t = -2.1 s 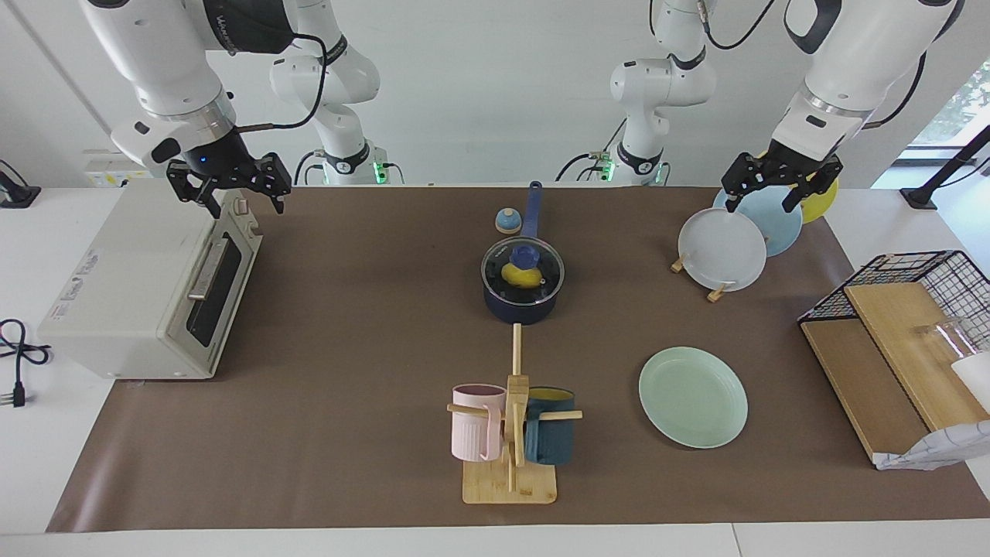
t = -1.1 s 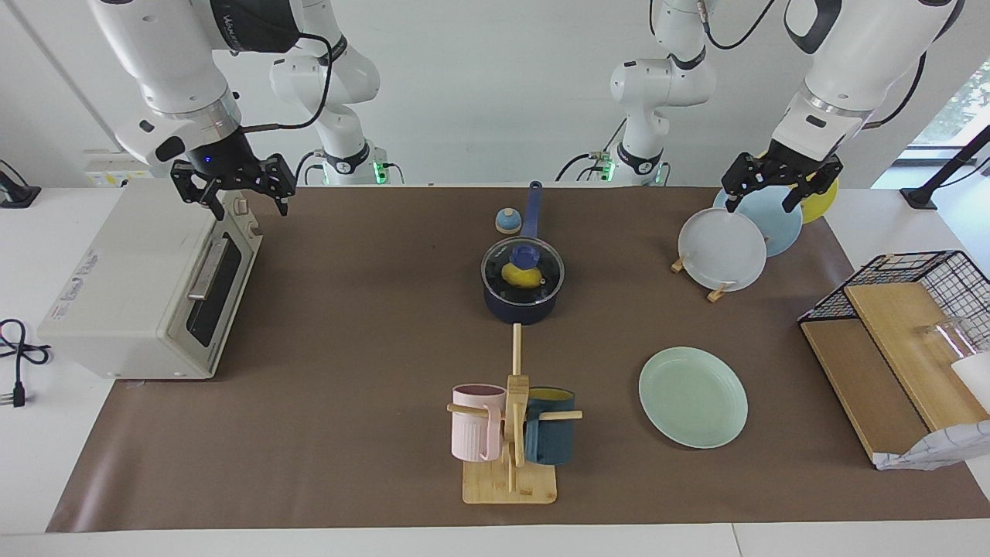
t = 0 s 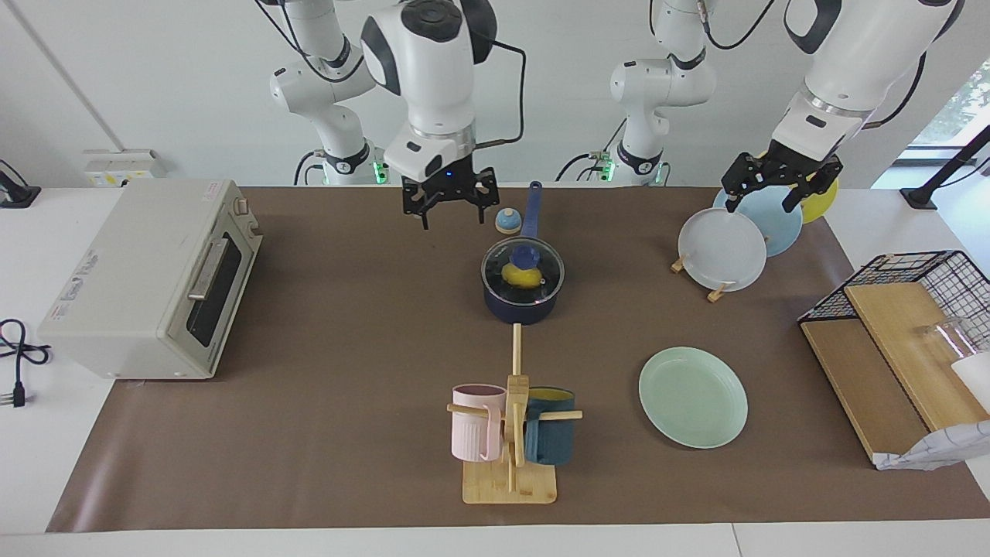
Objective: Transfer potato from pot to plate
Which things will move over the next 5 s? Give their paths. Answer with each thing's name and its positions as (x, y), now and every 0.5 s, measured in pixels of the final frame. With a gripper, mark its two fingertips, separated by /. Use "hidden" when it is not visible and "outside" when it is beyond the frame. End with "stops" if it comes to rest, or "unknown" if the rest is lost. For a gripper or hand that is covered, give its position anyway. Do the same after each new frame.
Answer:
glass lid with blue knob: (523, 269) (523, 269) (523, 269) (523, 269) (523, 269) (523, 269) (523, 269) (523, 269) (522, 268) (508, 271) (444, 297)
robot's left gripper: (733, 208)/(786, 207) (733, 208)/(786, 207) (733, 208)/(786, 207) (733, 208)/(786, 207) (733, 208)/(786, 207) (733, 207)/(786, 207) (733, 207)/(786, 207) (732, 207)/(786, 207) (729, 207)/(782, 207) (719, 208)/(772, 205) (630, 228)/(678, 220)
robot's right gripper: (412, 226)/(464, 220) (497, 237)/(544, 233) (508, 258)/(550, 253) (506, 265)/(548, 261) (506, 269)/(545, 265) (509, 270)/(541, 267) (511, 271)/(539, 268) (511, 271)/(539, 268) (511, 266)/(540, 263) (488, 274)/(518, 270) (411, 310)/(443, 302)

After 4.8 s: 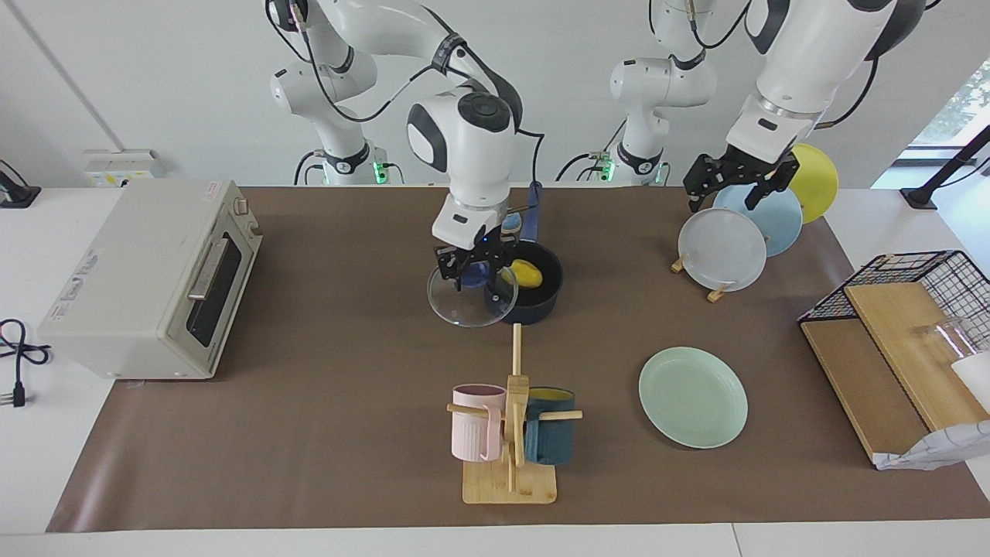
glass lid with blue knob: (472, 289) (382, 312) (311, 331) (301, 335) stops
yellow potato: (523, 275) (523, 275) (523, 275) (523, 275) (523, 275) (523, 275) (523, 275) (523, 276) (523, 277) (529, 272) (566, 260)
robot's left gripper: (672, 214)/(723, 209) (556, 269)/(598, 257) (526, 296)/(563, 282) (514, 290)/(549, 275) (508, 288)/(542, 271) (504, 285)/(536, 267) (503, 286)/(535, 267) (506, 285)/(531, 270) (509, 284)/(528, 273) (514, 276)/(536, 266) (559, 258)/(584, 248)
robot's right gripper: (441, 298)/(472, 291) (351, 323)/(384, 314) (292, 333)/(324, 321) (283, 340)/(314, 327) (283, 336)/(312, 324) (281, 335)/(311, 323) (274, 333)/(316, 318) (265, 328)/(312, 311) (256, 296)/(307, 280) (243, 223)/(300, 214) (242, 202)/(299, 194)

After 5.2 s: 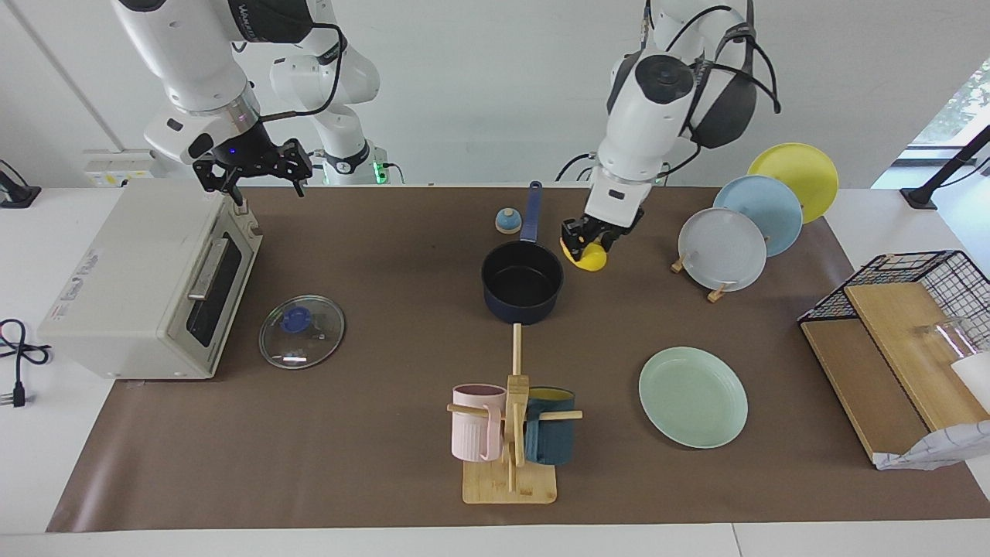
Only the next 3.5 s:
yellow potato: (585, 254) (644, 323) (697, 387) (693, 402) (668, 407) stops
robot's left gripper: (609, 268)/(635, 260) (678, 337)/(706, 334) (687, 384)/(716, 385) (688, 397)/(721, 399) (706, 371)/(755, 374) (753, 258)/(811, 258) (739, 209)/(794, 208) (733, 194)/(787, 195)

